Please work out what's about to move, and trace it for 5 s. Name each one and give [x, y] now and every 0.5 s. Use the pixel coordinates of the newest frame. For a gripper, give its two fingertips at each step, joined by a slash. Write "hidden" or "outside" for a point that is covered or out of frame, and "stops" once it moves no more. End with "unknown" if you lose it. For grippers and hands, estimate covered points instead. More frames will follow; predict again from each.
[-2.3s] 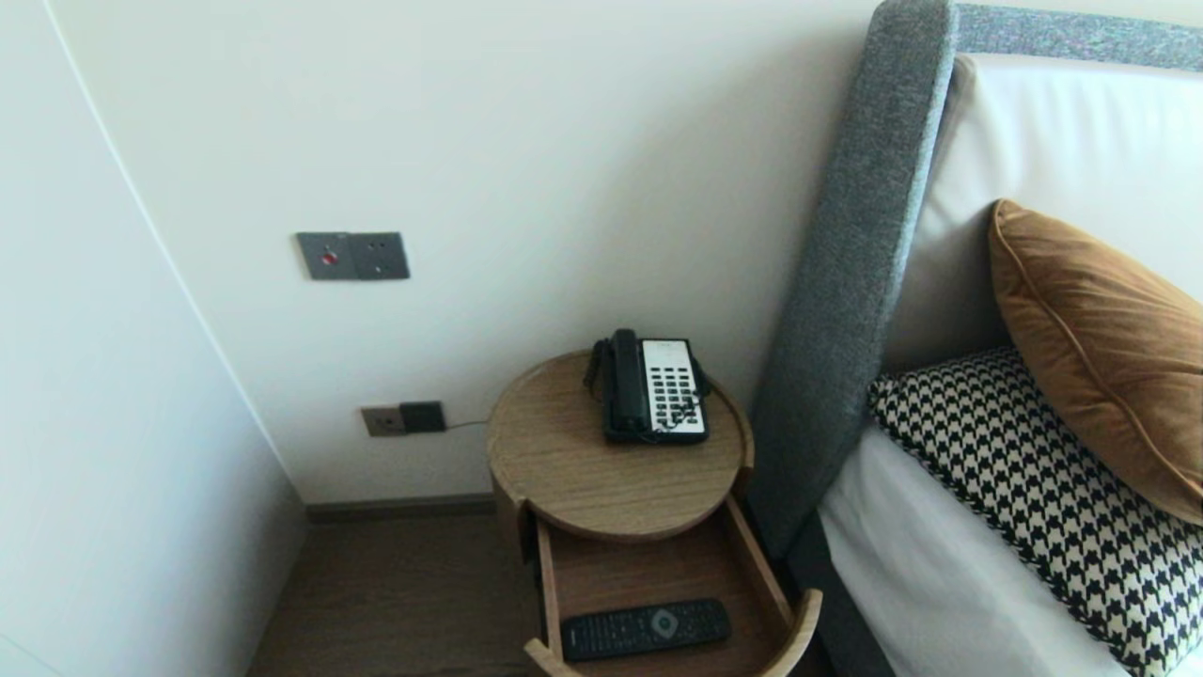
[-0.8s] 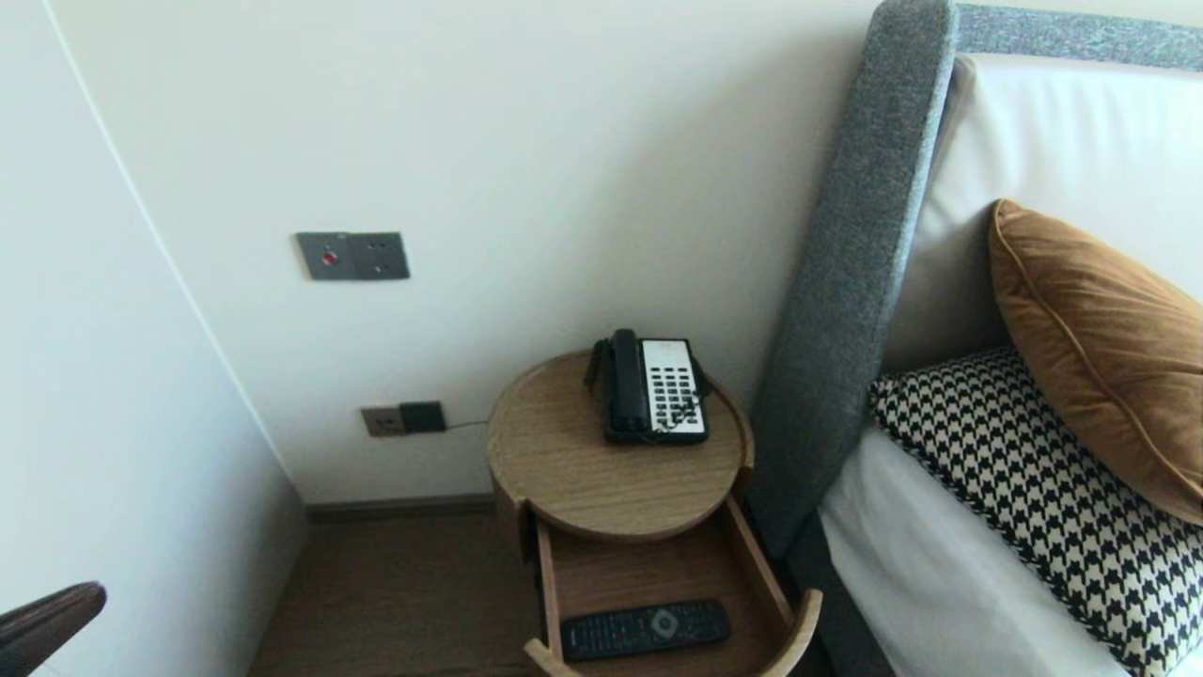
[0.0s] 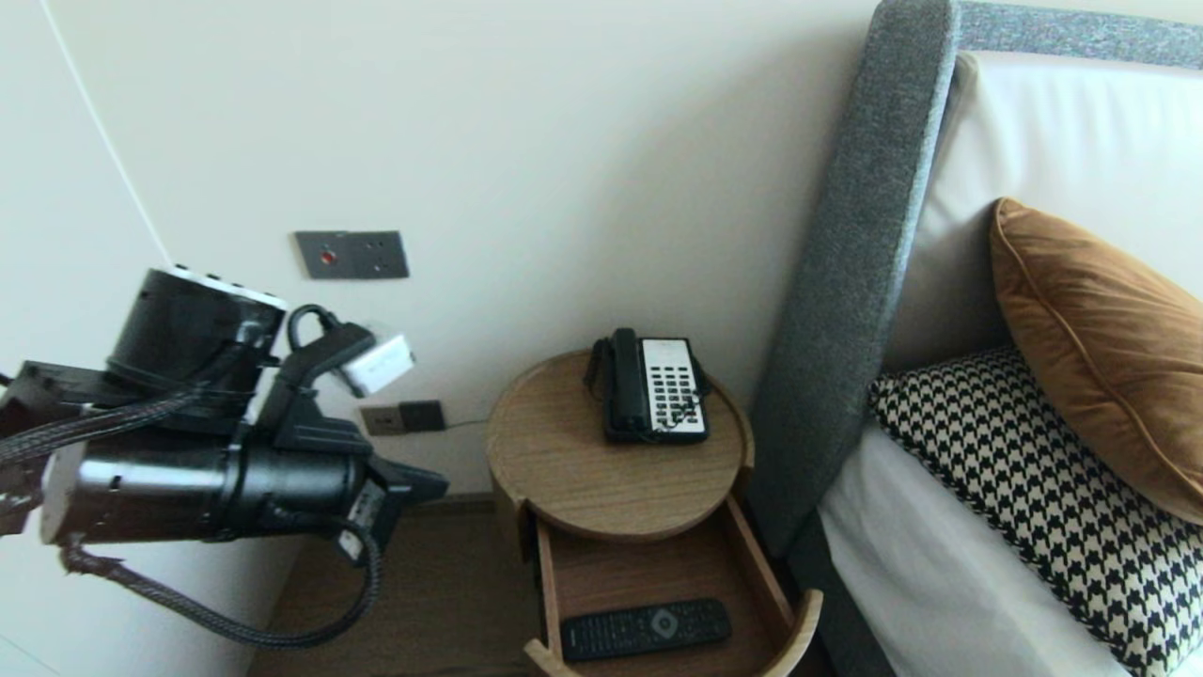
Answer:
robot's left gripper: [446, 485]/[447, 487] [589, 532]/[590, 533] [651, 581]/[652, 582] [707, 599]/[708, 601] [728, 619]/[730, 621] [728, 614]/[729, 616] [720, 612]/[723, 615] [700, 606]/[744, 654] [681, 595]/[737, 660] [666, 588]/[726, 659] [661, 589]/[723, 664]

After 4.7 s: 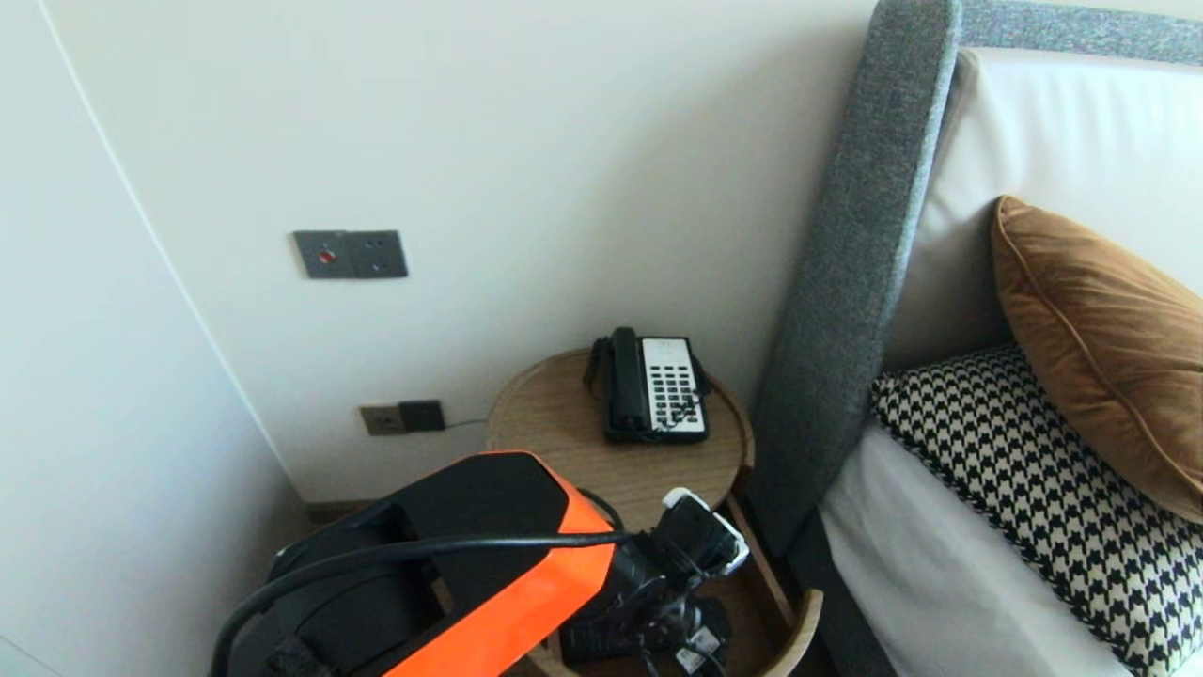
robot's left gripper: [663, 589]/[724, 662] [660, 588]/[721, 663] [649, 594]/[707, 675] [649, 591]/[704, 675] [646, 590]/outside [648, 593]/outside [648, 592]/outside [647, 593]/outside [649, 595]/outside [650, 596]/outside [670, 587]/[722, 674]

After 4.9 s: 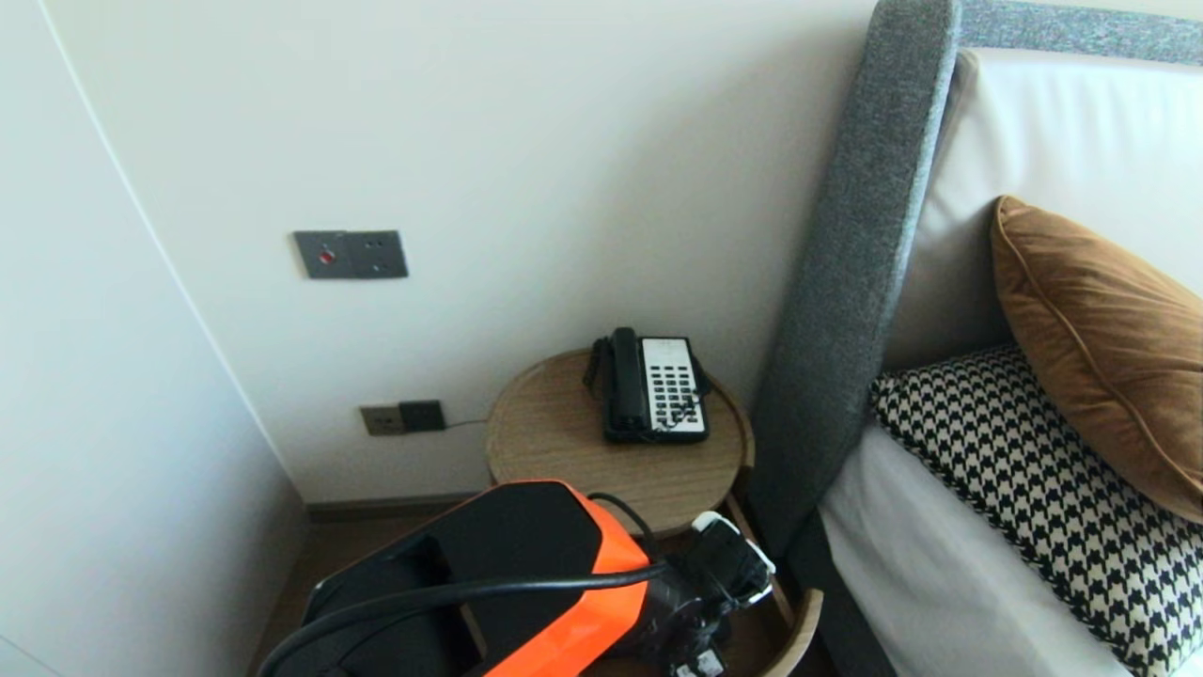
robot's left gripper: [663, 588]/[713, 675] [678, 594]/outside [678, 596]/outside [675, 584]/[727, 671] [665, 585]/[716, 669] [663, 584]/[714, 669] [661, 586]/[712, 671] [659, 587]/[706, 674] [658, 588]/[705, 675] [661, 607]/[685, 656] [663, 611]/[683, 651]

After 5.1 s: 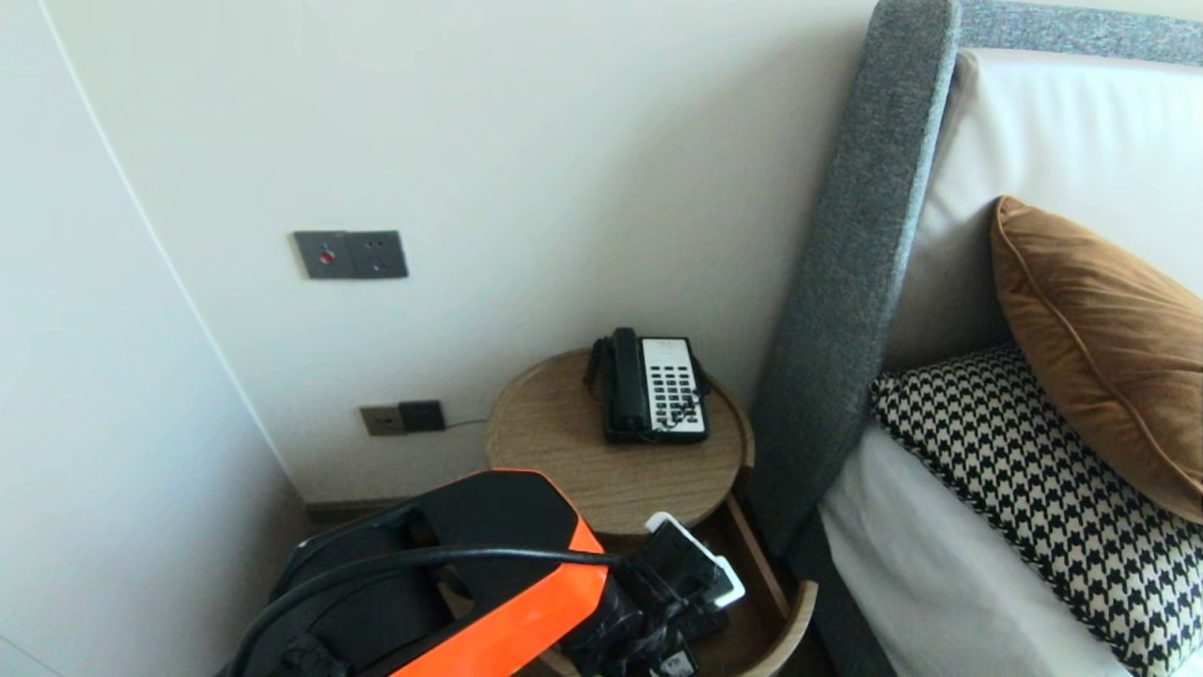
black remote control: [647, 624] [647, 623] [655, 613] [655, 596] [653, 579] [653, 572] [655, 578] stops
robot's left gripper: [663, 611]/[683, 651] [665, 610]/[685, 649] [672, 598]/[694, 637] [678, 562]/[702, 599] [692, 550]/[695, 555] [695, 546]/[696, 547] [684, 563]/[685, 564] [687, 566]/[688, 568] [667, 567]/[688, 597] [660, 555]/[702, 612] [659, 540]/[707, 600]

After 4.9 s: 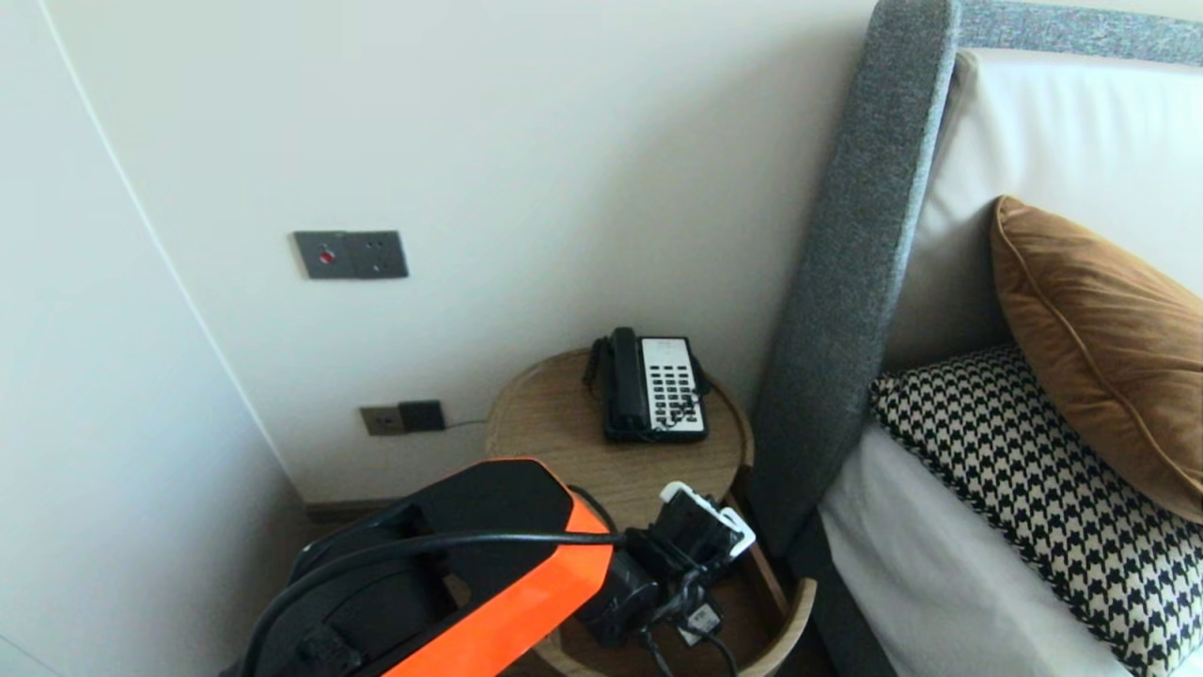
robot's left gripper: [660, 540]/[708, 600] [654, 544]/[703, 606] [658, 556]/[712, 624] [657, 551]/[719, 615] [633, 551]/[699, 602] [658, 568]/[677, 582] [664, 554]/[666, 554] [662, 556]/[663, 556] [660, 569]/[661, 570] [664, 575]/[665, 576] [670, 564]/[672, 565]

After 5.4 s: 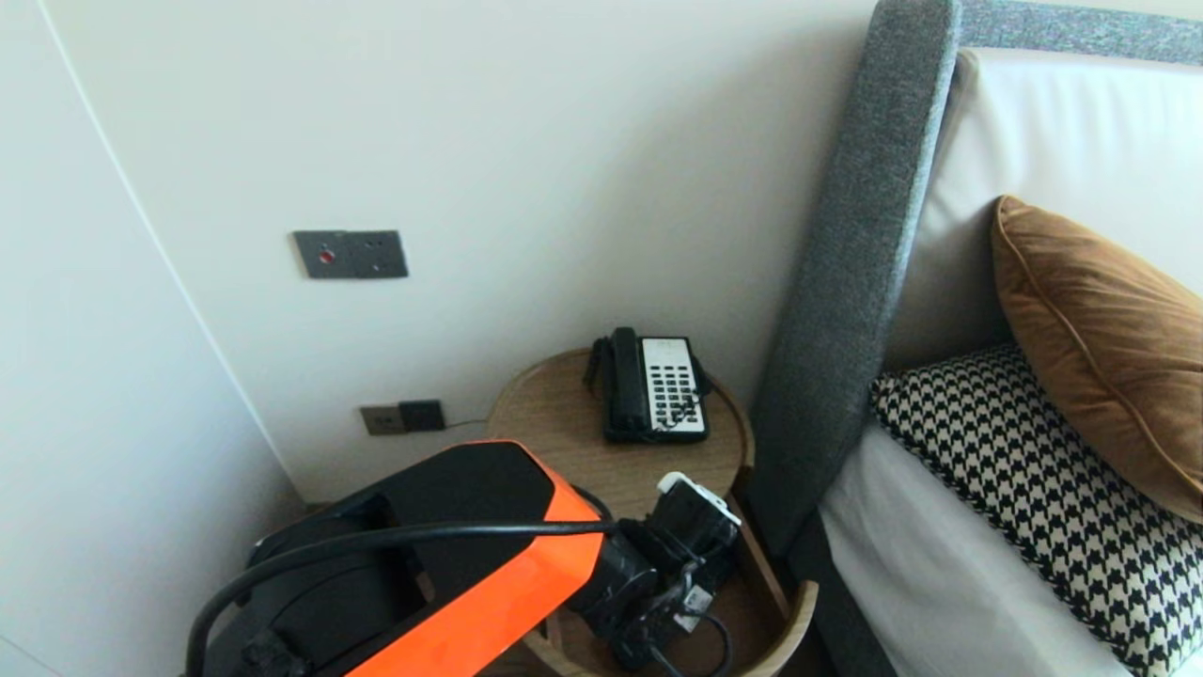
robot's left gripper: [673, 572]/[677, 575] [658, 553]/[702, 587] [659, 545]/[715, 588] [656, 563]/[719, 615] [661, 569]/[729, 628] [654, 567]/[721, 626] [647, 567]/[712, 629] [647, 569]/[709, 634] [662, 585]/[692, 616] [663, 586]/[692, 615] [673, 591]/[704, 622]

